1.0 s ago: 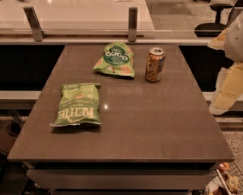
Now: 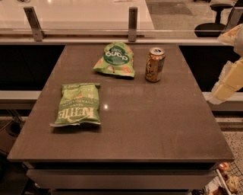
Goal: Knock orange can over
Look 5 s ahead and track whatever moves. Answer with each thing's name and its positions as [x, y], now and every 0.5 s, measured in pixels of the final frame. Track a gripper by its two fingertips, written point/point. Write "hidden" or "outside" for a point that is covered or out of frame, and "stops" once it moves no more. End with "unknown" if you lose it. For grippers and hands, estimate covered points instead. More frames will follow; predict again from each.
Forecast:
robot gripper: [213, 101]/[219, 39] [205, 89]/[220, 34] [193, 78]/[212, 29] [180, 76]/[198, 35] [173, 77]/[191, 38] [168, 76]/[187, 40] [161, 75]/[180, 42] [155, 74]/[173, 44] [152, 74]/[168, 50] [151, 70]/[164, 53] [151, 67]/[160, 55]

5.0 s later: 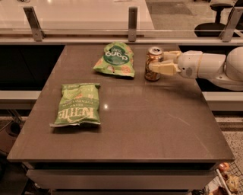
orange can: [154, 64] [153, 63] [154, 61] [159, 58] [164, 56] [167, 63] [169, 70] [163, 79] [156, 85] stops
robot gripper: [151, 67]/[160, 55] [150, 66]/[159, 54] [150, 63]/[159, 51] [155, 61]/[163, 49] [159, 59]/[166, 46] [160, 66]/[167, 55] [162, 74]/[168, 63] [156, 84]/[162, 73] [149, 90]/[154, 79] stops

